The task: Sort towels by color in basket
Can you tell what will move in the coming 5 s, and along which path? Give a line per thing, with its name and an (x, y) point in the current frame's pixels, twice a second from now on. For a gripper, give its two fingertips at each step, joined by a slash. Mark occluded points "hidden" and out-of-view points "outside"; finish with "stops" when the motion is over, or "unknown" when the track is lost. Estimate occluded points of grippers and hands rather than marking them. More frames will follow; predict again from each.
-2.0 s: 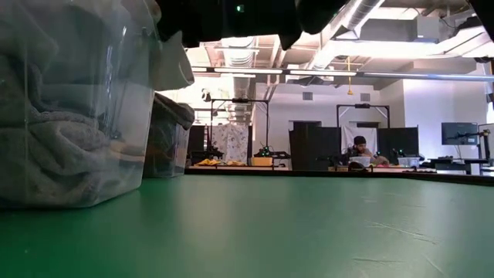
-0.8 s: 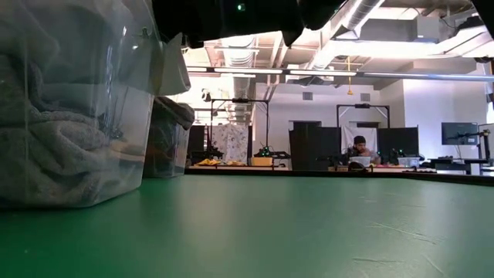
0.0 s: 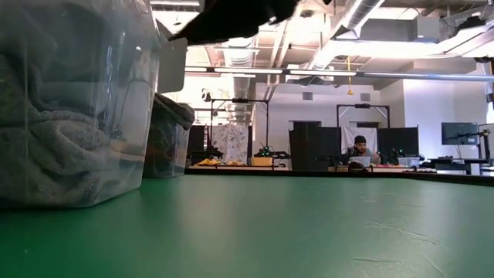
gray towel with tag: (80, 39) (76, 41) (76, 41) (76, 42) (76, 42) (70, 41) (64, 36) (65, 40) stops
robot's left gripper: (44, 13)/(44, 13) outside outside outside outside (103, 62)/(76, 45) (75, 110)/(43, 100) (84, 53)/(52, 31) outside outside (104, 26)/(96, 13)
robot's right gripper: (177, 38)/(173, 42) (191, 57)/(187, 60) (190, 54)/(186, 57) (190, 54)/(186, 57) (189, 53)/(185, 57) (192, 55)/(187, 58) (192, 56)/(188, 59) (200, 66)/(195, 69) (241, 68)/(234, 71) (310, 21)/(302, 28) (344, 67)/(336, 72)

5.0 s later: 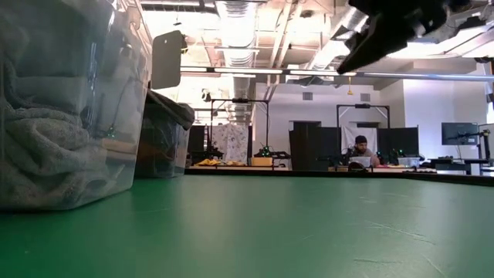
robot's left gripper: (104, 26)/(96, 13) (104, 45)/(106, 34) (108, 59)/(111, 48) (110, 84)/(115, 75) (113, 92)/(117, 85) stops
robot's right gripper: (344, 67)/(336, 72) (349, 64)/(342, 70) (357, 63)/(351, 68) (364, 74)/(359, 79) (367, 94)/(363, 99) (371, 109)/(367, 115) (373, 113)/(368, 119) stops

